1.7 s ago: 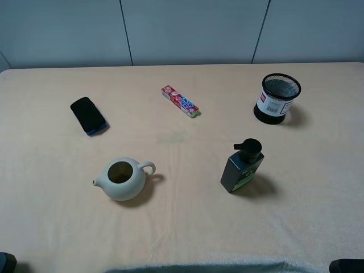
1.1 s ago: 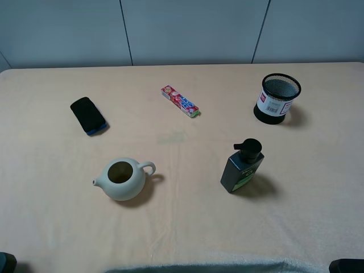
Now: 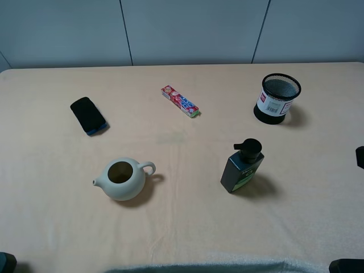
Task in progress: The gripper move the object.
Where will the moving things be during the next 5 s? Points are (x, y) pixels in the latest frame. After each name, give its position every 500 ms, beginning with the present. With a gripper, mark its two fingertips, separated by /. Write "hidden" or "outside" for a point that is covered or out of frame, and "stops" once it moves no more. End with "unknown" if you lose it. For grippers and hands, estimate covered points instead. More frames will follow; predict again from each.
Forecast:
dark pump bottle with green label: (242, 165) (242, 165) (242, 165) (242, 165) (242, 165) (242, 165) (242, 165) (242, 165) (242, 165) (244, 166) (238, 153)
black robot gripper: outside outside (296, 174)/(289, 105) (276, 187)/(260, 120) (262, 177)/(237, 119) (261, 174)/(233, 123) (259, 183)/(231, 137) (251, 179)/(231, 148) (245, 174)/(234, 155) (245, 175)/(236, 158) (240, 162)/(232, 147)

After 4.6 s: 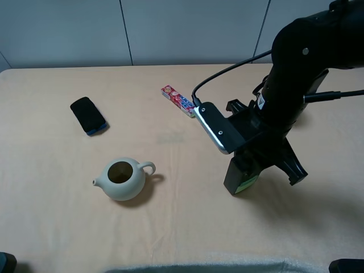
dark pump bottle with green label: (245, 167) (236, 148) (224, 125) (220, 114) (224, 92) (216, 70) (211, 65) (204, 64) (200, 66) (197, 66) (198, 69)
black robot gripper: (246, 175)/(237, 159) (238, 157)/(231, 142) (223, 131)/(223, 118) (217, 117)/(223, 106) (218, 94)/(228, 86) (210, 72)/(222, 65) (206, 67)/(216, 61) (200, 67)/(210, 61) (195, 69)/(205, 64) (193, 70)/(203, 65) (193, 72)/(203, 67)

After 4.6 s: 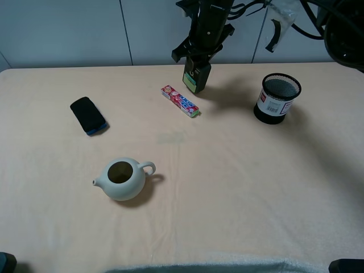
black robot gripper: (192, 70)/(202, 65) (193, 73)/(203, 68) (192, 76)/(205, 69) (186, 77)/(210, 65) (187, 70)/(212, 59) (194, 49)/(224, 34) (200, 36)/(235, 18) outside outside outside outside

